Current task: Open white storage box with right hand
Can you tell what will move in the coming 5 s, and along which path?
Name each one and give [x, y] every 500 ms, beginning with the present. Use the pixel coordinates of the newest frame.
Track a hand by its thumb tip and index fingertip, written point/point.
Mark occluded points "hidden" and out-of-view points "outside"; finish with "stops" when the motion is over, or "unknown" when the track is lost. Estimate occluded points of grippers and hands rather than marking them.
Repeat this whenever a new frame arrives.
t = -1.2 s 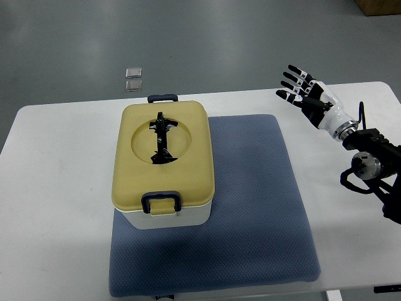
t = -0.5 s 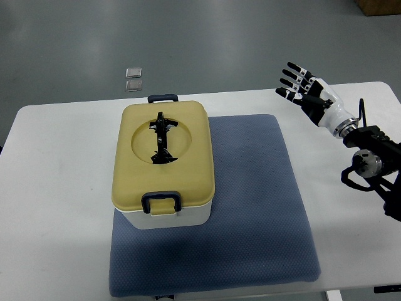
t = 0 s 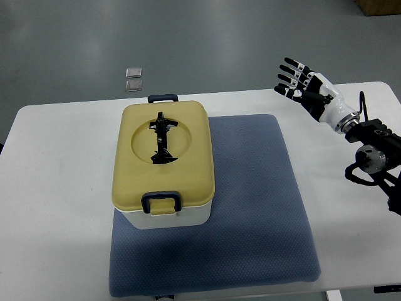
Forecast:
yellow lid with black handle: [163, 153] [163, 153] [163, 153] [163, 153] [163, 153] [163, 153] [163, 153] [163, 153] [163, 153] [164, 152] [166, 144]
white and black robot hand: [274, 88]/[278, 76] [270, 88]/[275, 76] [254, 77]/[243, 44] [234, 71]/[205, 24] [194, 83]/[136, 50] [170, 118]/[112, 101] [173, 143]/[121, 137] [173, 151]/[130, 150] [174, 150]/[147, 153] [173, 144]/[156, 150] [170, 132]/[154, 140]

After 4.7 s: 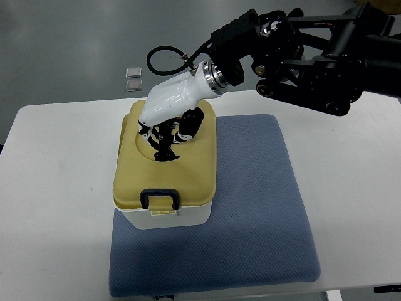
yellow lid with black handle: [165, 151] [166, 139] [169, 105] [240, 87] [292, 115] [294, 140] [279, 157] stops
white and black robot hand: [174, 141]/[157, 148] [168, 125]/[152, 135] [172, 85]/[154, 92] [243, 63]/[226, 65] [296, 92]/[280, 93] [299, 120]/[284, 122] [280, 143]/[266, 144] [283, 148]/[267, 141] [284, 139]/[272, 114] [277, 109]/[280, 91] [278, 82]/[283, 73]

